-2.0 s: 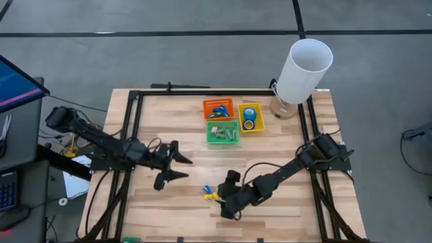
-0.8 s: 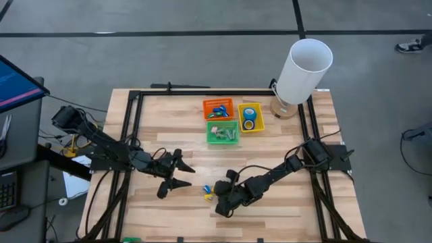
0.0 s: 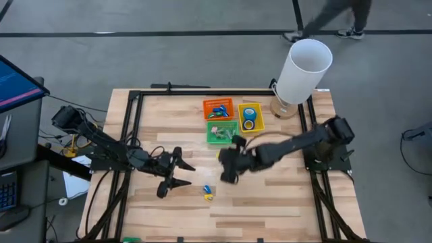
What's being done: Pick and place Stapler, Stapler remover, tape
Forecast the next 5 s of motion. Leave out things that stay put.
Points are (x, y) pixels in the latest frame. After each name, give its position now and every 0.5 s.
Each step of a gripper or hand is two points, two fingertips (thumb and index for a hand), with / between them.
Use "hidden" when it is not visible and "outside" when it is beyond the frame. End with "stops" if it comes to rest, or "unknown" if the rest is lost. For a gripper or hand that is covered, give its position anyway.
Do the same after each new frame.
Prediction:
yellow stapler: (219, 156) hidden hidden hidden hidden (219, 115) stops
robot's left gripper: (196, 171)/(192, 183) (197, 172)/(194, 184) (201, 175)/(198, 187) (201, 175)/(198, 187) (200, 175)/(197, 187) (200, 175)/(199, 185) (207, 184)/(205, 193) (210, 185)/(206, 193) (208, 187)/(205, 193) (208, 189)/(207, 191) (210, 186)/(209, 188)
robot's right gripper: (221, 159)/(221, 156) (225, 116)/(226, 113) (223, 112)/(227, 106) (220, 119)/(225, 108) (214, 139)/(216, 127) (210, 176)/(210, 163) (219, 187)/(219, 174) (222, 189)/(223, 175) stops

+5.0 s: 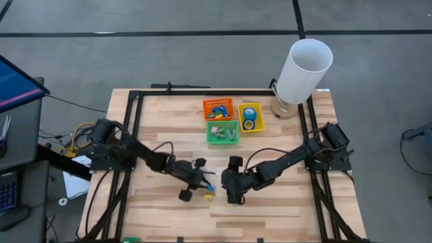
blue stapler: (210, 187) (214, 148) (218, 115) (217, 110) stops
yellow staple remover: (209, 197) (209, 197) (209, 197) (209, 197) (209, 197) (209, 197) (209, 196) (210, 194) (207, 150) (219, 109) hidden
robot's left gripper: (210, 186)/(209, 188) (215, 148)/(214, 150) (219, 114)/(220, 116) (215, 106)/(216, 109) (209, 106)/(212, 114) (198, 148)/(197, 158) (195, 164)/(194, 174) (195, 172)/(194, 182) (181, 202)/(175, 212) (178, 208)/(171, 219) (172, 205)/(169, 213)
robot's right gripper: (222, 186)/(223, 172) (225, 179)/(226, 166) (226, 171)/(228, 159) (224, 171)/(226, 159) (214, 181)/(215, 168) (211, 201)/(211, 188) (204, 207)/(205, 194) (208, 198)/(208, 194) (204, 156)/(204, 153) (218, 107)/(219, 105) (217, 107)/(220, 102)

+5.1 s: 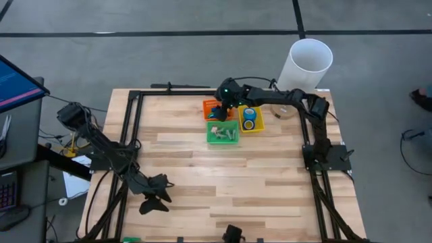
robot's left gripper: (170, 203)/(168, 212) (170, 193)/(163, 203) (166, 187)/(157, 197) (160, 189)/(160, 198) (132, 216)/(133, 228) (136, 222)/(135, 234) (141, 231)/outside (138, 233)/outside (138, 231)/(137, 242) (140, 230)/(139, 242) (142, 229)/(141, 241)
robot's right gripper: (215, 108)/(218, 101) (202, 128)/(204, 117) (209, 160)/(208, 148) (216, 171)/(216, 159) (216, 180)/(216, 167) (218, 187)/(216, 174) stops

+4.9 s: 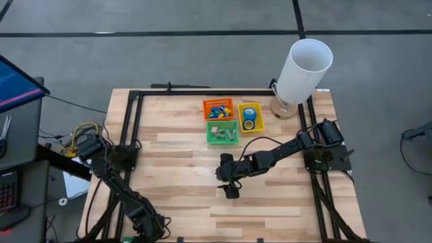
robot's left gripper: (141, 230)/(140, 241) (143, 230)/(142, 241) (141, 230)/(139, 241) (137, 229)/(136, 241) (137, 223)/(136, 235) (139, 198)/(139, 208) (142, 206)/(145, 214) (128, 217)/(134, 224) (125, 224)/(131, 231) (126, 226)/(132, 233) (129, 229)/(133, 234)

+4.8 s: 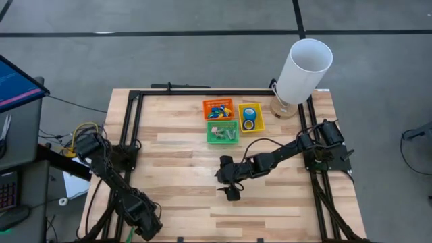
green stapler: (130, 236) (131, 236) (146, 219) (190, 159) (205, 108) (208, 109) stops
robot's left gripper: (127, 227)/(132, 233) (132, 232)/(133, 232) (149, 218)/(149, 218) (189, 159)/(189, 159) (205, 103)/(205, 103) (216, 103)/(216, 104) (216, 98)/(218, 102) (198, 110)/(197, 117) (169, 138)/(168, 146) (170, 146)/(168, 154) (173, 148)/(171, 156)
robot's right gripper: (218, 190)/(216, 177) (218, 190)/(216, 177) (219, 189)/(217, 177) (228, 185)/(228, 171) (233, 174)/(234, 161) (228, 154)/(231, 141) (228, 152)/(231, 140) (233, 148)/(239, 135) (258, 151)/(258, 139) (264, 142)/(265, 130) (264, 142)/(265, 131)

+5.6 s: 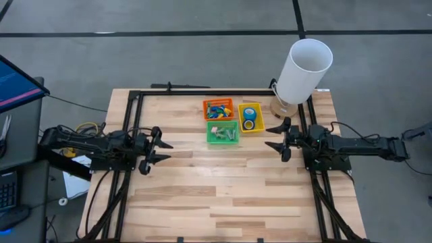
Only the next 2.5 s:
human hand: outside outside (0, 213)/(5, 205) (2, 216)/(9, 207) (6, 219)/(16, 211) (9, 223)/(24, 215)

